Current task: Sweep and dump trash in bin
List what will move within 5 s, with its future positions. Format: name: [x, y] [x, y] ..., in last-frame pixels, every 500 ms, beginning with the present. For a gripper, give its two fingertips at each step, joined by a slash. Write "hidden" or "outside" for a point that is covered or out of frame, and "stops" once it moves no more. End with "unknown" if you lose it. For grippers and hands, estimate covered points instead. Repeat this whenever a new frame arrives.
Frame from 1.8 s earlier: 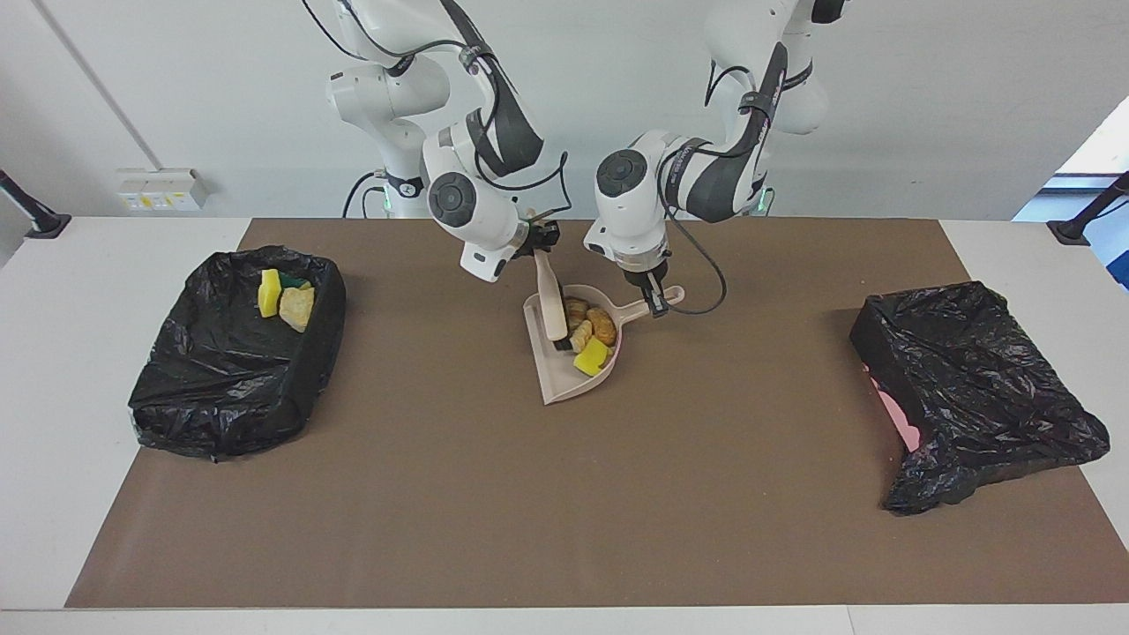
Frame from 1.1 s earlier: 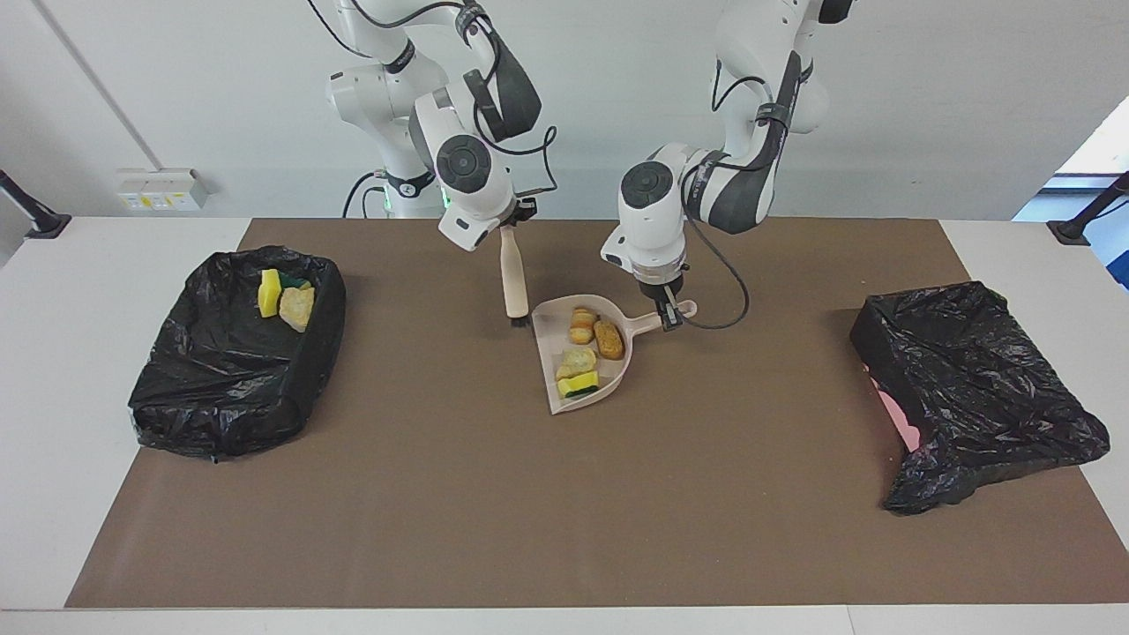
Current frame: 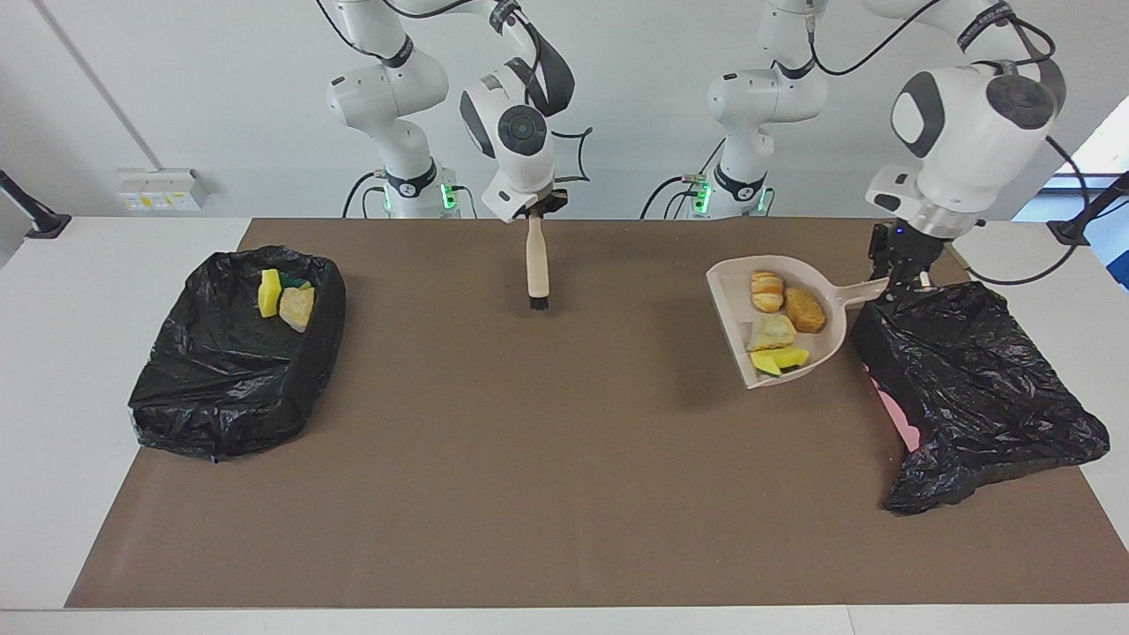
beige dustpan: [785, 319] [911, 321] [994, 325] [1027, 323] [1034, 299] [1009, 278] [884, 322] [788, 358] [694, 392] [609, 404] [568, 418]
beige hand brush with black bristles: [536, 256] [553, 256] [557, 256] [559, 256] [559, 254] [559, 252] [559, 252] [559, 252] [559, 252] [559, 252] hidden
striped toy croissant: [766, 291] [883, 293] [959, 300] [957, 316] [919, 362] stops
brown oval bread piece: [804, 309] [930, 304] [1012, 305] [1006, 314] [960, 344] stops
pale yellow food piece: [771, 332] [910, 333] [990, 339] [994, 346] [914, 323] stops
yellow sponge piece: [780, 360] [935, 358] [1018, 365] [1028, 368] [977, 376] stops
robot's left gripper: [872, 287]/[881, 302] [987, 267]/[1003, 280] [1092, 253]/[1112, 265] outside outside [1109, 192]/[1126, 208] [939, 230]/[960, 240] [812, 267]/[832, 272] [696, 304]/[715, 305] [594, 323]/[611, 324] [562, 340]/[579, 342]
robot's right gripper: [528, 215]/[540, 215] [549, 217]/[561, 217] [549, 222]/[560, 221] [551, 223]/[562, 222] [545, 224]/[565, 223] [537, 226]/[576, 224] [525, 247]/[567, 247] [474, 248]/[521, 253] [405, 238]/[451, 249] [327, 233]/[373, 250] [282, 240]/[334, 255]

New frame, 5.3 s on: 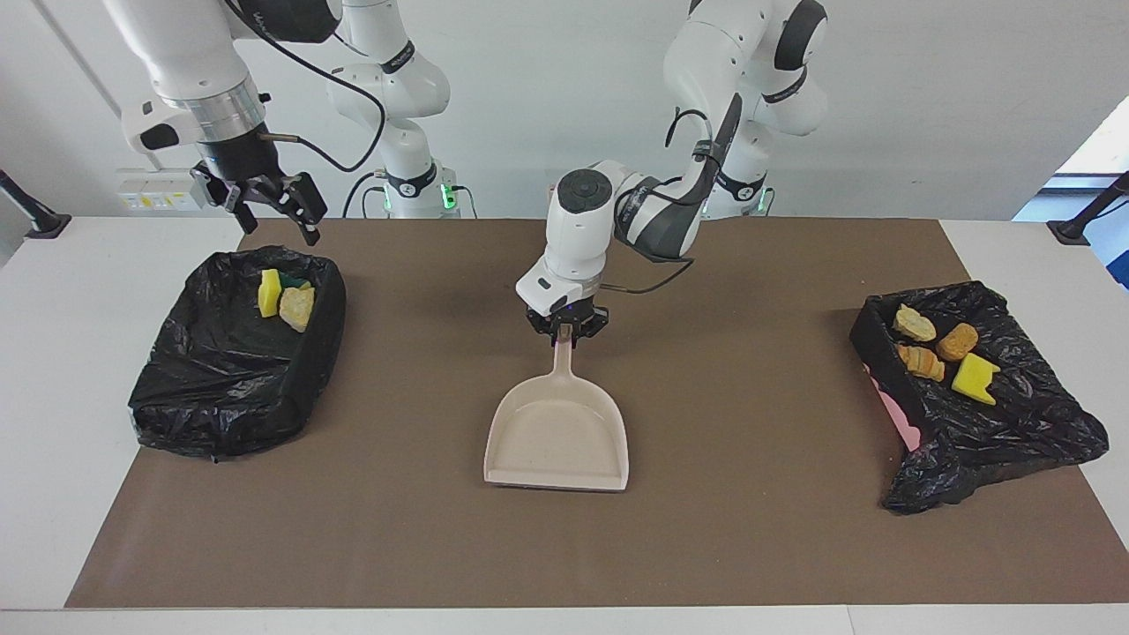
robot's left gripper: [555, 344]/[572, 345] [550, 343]/[581, 346] [560, 325]/[610, 327] [663, 260]/[721, 265] [768, 217]/[831, 225] [850, 211]/[918, 216] [863, 210]/[931, 215] [856, 201]/[923, 207] stops
robot's right gripper: [255, 231]/[313, 243] [229, 217]/[292, 223] [212, 222]/[276, 230] [218, 216]/[282, 223] [226, 204]/[291, 206] [219, 209]/[286, 210] [221, 212]/[288, 212] [229, 206]/[294, 205] stops

